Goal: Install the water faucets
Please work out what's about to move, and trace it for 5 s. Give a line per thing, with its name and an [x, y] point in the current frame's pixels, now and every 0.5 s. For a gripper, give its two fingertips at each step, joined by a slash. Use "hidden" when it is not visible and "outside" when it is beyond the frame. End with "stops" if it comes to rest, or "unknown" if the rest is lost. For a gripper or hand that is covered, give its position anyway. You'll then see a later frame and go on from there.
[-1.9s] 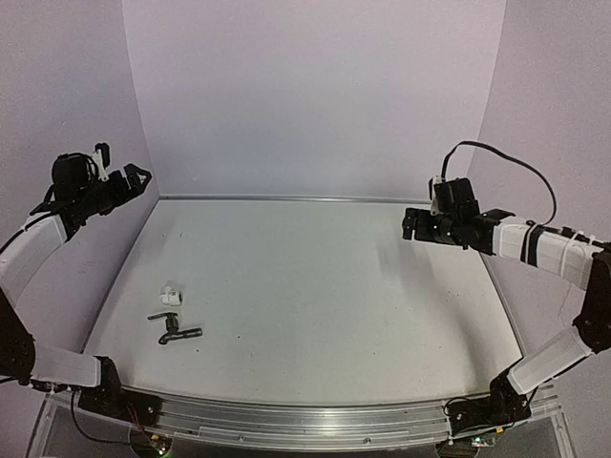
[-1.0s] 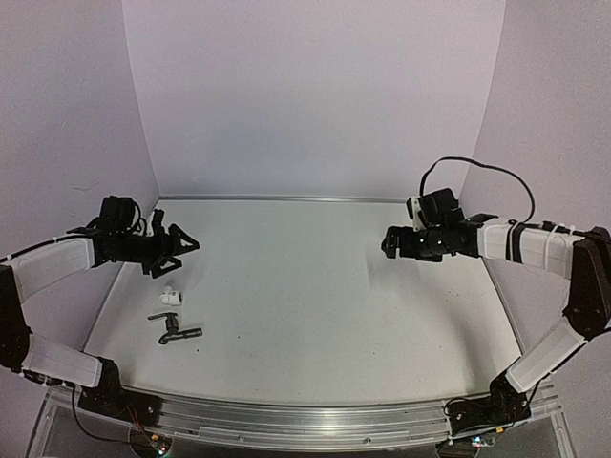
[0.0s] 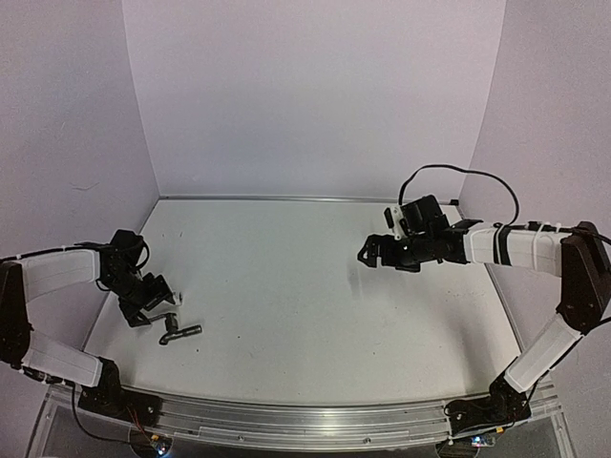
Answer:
dark metal faucet: [177, 327] [177, 328] [181, 327] [213, 283] [253, 256] [270, 249] [280, 248] [283, 259] [294, 279] stops
robot's left gripper: [149, 322]/[173, 303] [164, 324]/[179, 313] [175, 326]/[184, 321] [208, 283]/[213, 276] [251, 249]/[254, 240] [273, 248]/[275, 238] [277, 247]/[279, 237] [266, 262]/[275, 238] [250, 261]/[270, 247] [276, 270]/[300, 268] [284, 275]/[299, 278]
robot's right gripper: [359, 257]/[390, 261] [342, 263]/[372, 268] [330, 271]/[360, 274] [306, 284]/[335, 284] [277, 273]/[299, 270] [271, 262]/[284, 259] [277, 259]/[282, 258] [291, 268]/[291, 268] [316, 268]/[324, 266] [347, 276]/[373, 275] [347, 278]/[372, 275]

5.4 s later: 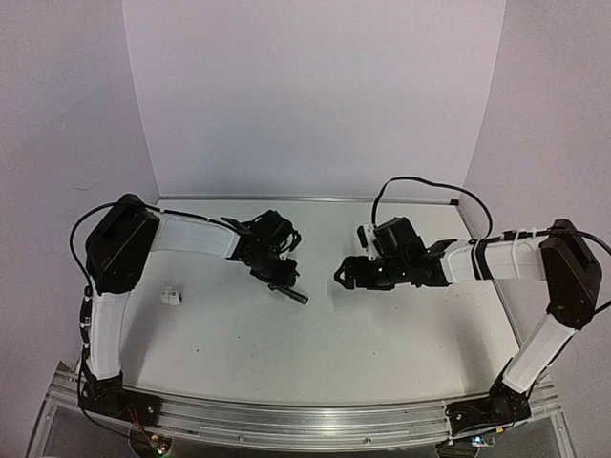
dark metal faucet: [289, 285] [302, 291] [305, 293] [308, 293] [316, 293] [319, 294] [317, 289] [313, 283] [310, 277] stops
robot's left gripper: [287, 281]/[291, 282] [306, 276]/[310, 281] [305, 281]/[310, 287] [293, 262]/[317, 282] [278, 263]/[301, 257] [297, 291]/[316, 291] [305, 304]/[322, 310] [310, 306]/[313, 308] [291, 301]/[294, 305] [300, 289]/[302, 294] [298, 286]/[301, 292]
robot's right gripper: [337, 276]/[361, 278] [314, 258]/[329, 267] [310, 270]/[314, 273] [318, 278]/[321, 281] [333, 240]/[333, 240] [351, 268]/[364, 272] [358, 267]/[379, 270] [359, 267]/[393, 269] [334, 271]/[355, 277] [305, 285]/[315, 288] [305, 281]/[308, 282]

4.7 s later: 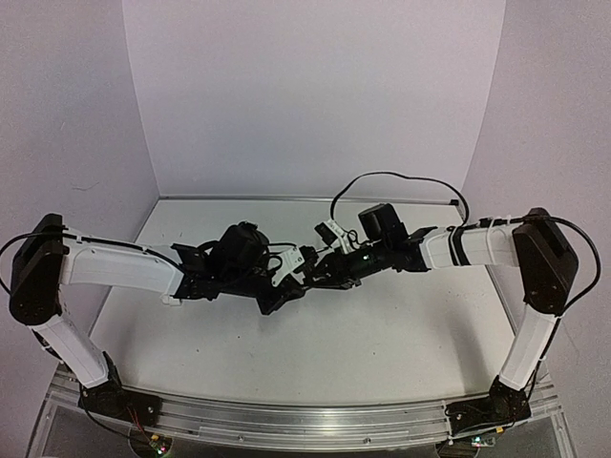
dark metal faucet: [310, 276] [313, 276] [340, 265] [340, 267] [342, 269] stops
white plastic pipe fitting: [171, 297] [171, 297] [171, 297] [171, 297] [171, 297] [173, 297] [185, 300] [198, 303] [200, 303] stops
robot's left gripper: [299, 289]/[302, 294] [295, 282]/[303, 297] [221, 235]/[241, 236] [157, 278]/[181, 263] [154, 305]/[178, 289] [155, 299]/[185, 290] [163, 299]/[183, 296] [186, 306]/[214, 302] [185, 295]/[210, 291] [188, 297]/[205, 295] [193, 297]/[205, 295]
robot's right gripper: [305, 283]/[310, 284] [311, 283]/[314, 284] [335, 271]/[340, 271] [336, 273]/[341, 272] [337, 276]/[343, 275] stops

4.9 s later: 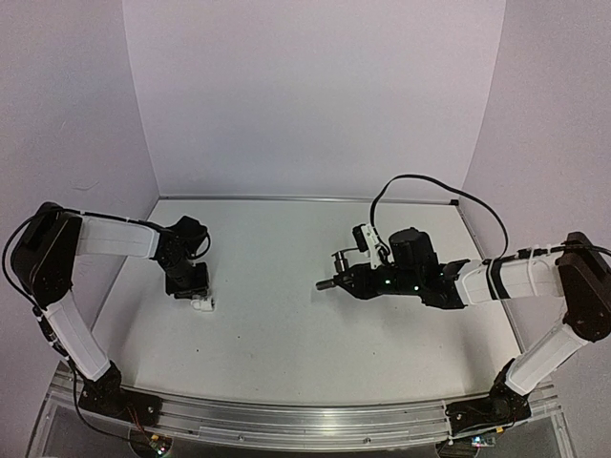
dark metal faucet: [341, 273] [307, 276] [261, 280] [254, 287] [250, 290] [248, 289] [242, 283] [236, 271] [235, 261] [234, 249] [233, 245]
white plastic pipe fitting: [202, 302] [220, 304] [242, 305] [240, 307] [240, 310] [238, 309] [235, 301] [230, 289] [228, 281] [221, 271] [213, 270]
robot's left gripper: [193, 297]/[205, 295] [220, 304]/[230, 300] [242, 302]/[248, 296] [243, 304]/[248, 296] [241, 307]/[247, 300] [241, 307]/[247, 300] [236, 299]/[243, 292] [229, 284]/[235, 276] [225, 278]/[231, 270] [218, 266]/[225, 258] [208, 253]/[213, 246]
robot's right gripper: [336, 279]/[341, 278] [312, 285]/[316, 280] [263, 284]/[263, 274] [256, 300]/[253, 290] [253, 297]/[250, 287] [251, 299]/[248, 289] [246, 292]/[246, 282] [238, 276]/[240, 267] [236, 268]/[239, 261] [234, 255]/[240, 250] [228, 246]/[236, 243]

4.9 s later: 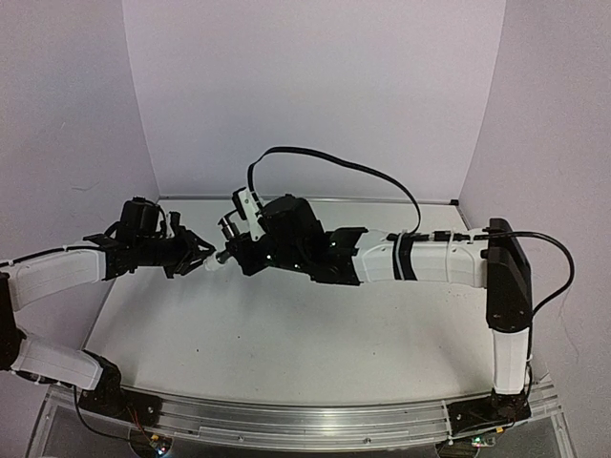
dark metal faucet: [232, 239] [237, 268] [292, 270] [288, 250] [279, 228] [278, 229] [277, 231] [280, 237] [280, 237] [281, 240] [286, 242]
white plastic pipe fitting: [214, 261] [207, 303] [179, 353] [178, 357] stops
robot's left gripper: [209, 257]/[215, 249] [220, 226]/[220, 226] [201, 271]/[218, 259] [248, 264]/[256, 256] [261, 253]/[263, 249] [263, 250]/[263, 248] [262, 254]/[263, 252] [263, 257]/[263, 255] stops
robot's right gripper: [229, 248]/[236, 245] [236, 274]/[243, 272] [294, 276]/[301, 274] [284, 246]/[289, 248] [272, 231]/[274, 234] [272, 235]/[275, 242] [288, 222]/[293, 239] [272, 228]/[274, 241] [269, 235]/[270, 243] [271, 245]/[271, 250] [275, 254]/[276, 256]

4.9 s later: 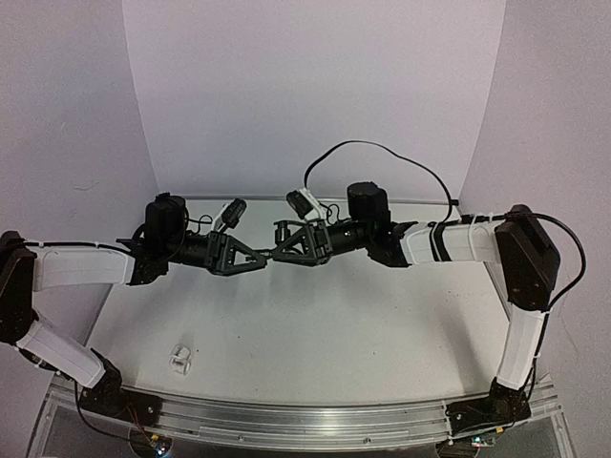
dark metal faucet: [283, 243] [297, 239] [310, 242] [320, 244] [324, 245] [334, 242] [339, 240] [340, 242] [335, 244] stops
white plastic pipe fitting: [180, 359] [180, 359] [180, 359] [183, 359] [193, 355] [240, 318] [251, 312] [239, 323] [239, 322] [239, 322] [242, 311]
robot's left gripper: [264, 262]/[264, 260] [242, 254]/[247, 242] [179, 325]/[207, 311] [165, 358]/[199, 353] [182, 353]/[201, 353] [242, 303]/[257, 308] [237, 316]/[251, 322] [234, 306]/[264, 317] [213, 315]/[242, 324] [224, 314]/[247, 330] [235, 313]/[248, 323]
robot's right gripper: [274, 255]/[274, 257] [287, 249]/[290, 250] [307, 248]/[312, 247] [310, 257]/[315, 256] [315, 257]/[320, 256] [328, 251]/[333, 250] [330, 253]/[336, 252] [331, 255]/[336, 253] [325, 259]/[330, 257] [321, 256]/[326, 255] [321, 255]/[326, 254]

